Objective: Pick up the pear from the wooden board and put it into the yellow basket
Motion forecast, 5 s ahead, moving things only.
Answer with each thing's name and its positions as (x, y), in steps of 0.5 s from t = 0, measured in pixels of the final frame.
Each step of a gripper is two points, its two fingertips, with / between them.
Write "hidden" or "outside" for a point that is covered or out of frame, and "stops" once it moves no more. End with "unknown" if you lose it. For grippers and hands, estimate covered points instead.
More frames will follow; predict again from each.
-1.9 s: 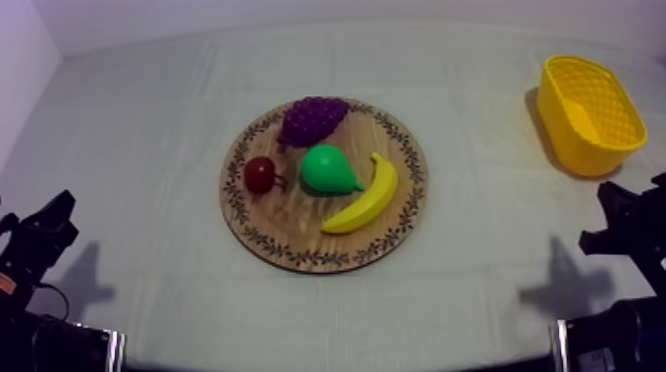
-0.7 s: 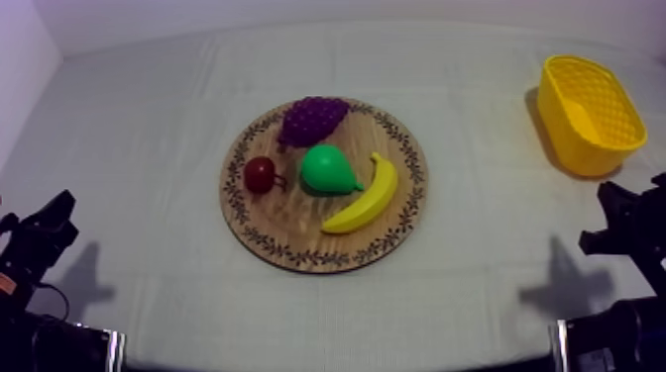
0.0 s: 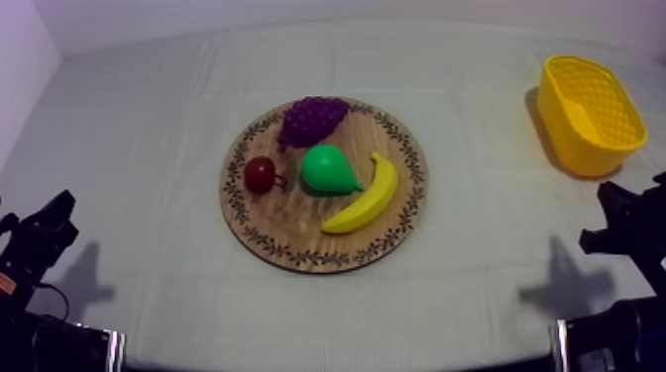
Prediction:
robot's right gripper: (609, 192)/(610, 192) (613, 188)/(614, 187) (623, 108)/(624, 108) (593, 35)/(595, 31) (540, 66)/(563, 32) (506, 103)/(535, 52) (417, 145)/(442, 82) (335, 193)/(357, 130) (318, 197)/(343, 144) (317, 197)/(343, 147) (318, 200)/(336, 161)

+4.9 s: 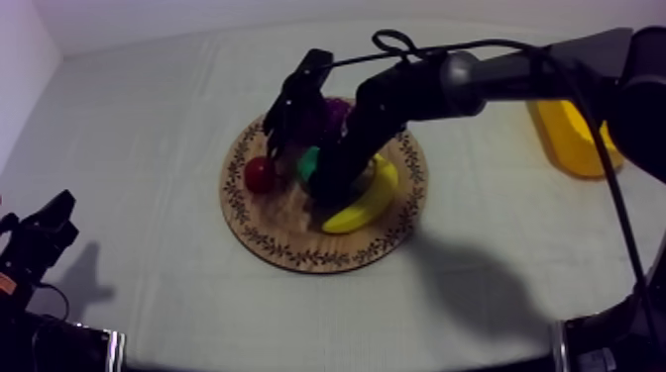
green toy pear: (326, 171) (327, 156) hidden hidden (631, 35) (613, 85) (601, 114) (588, 121) (589, 115) stops
robot's right gripper: (318, 199)/(338, 158) (318, 185)/(337, 147) (395, 4)/outside outside (610, 39)/(642, 44) (591, 90)/(623, 94) (579, 120)/(611, 121) (574, 120)/(613, 122) (584, 96)/(613, 96) (588, 96)/(596, 94) (598, 159)/(599, 159)

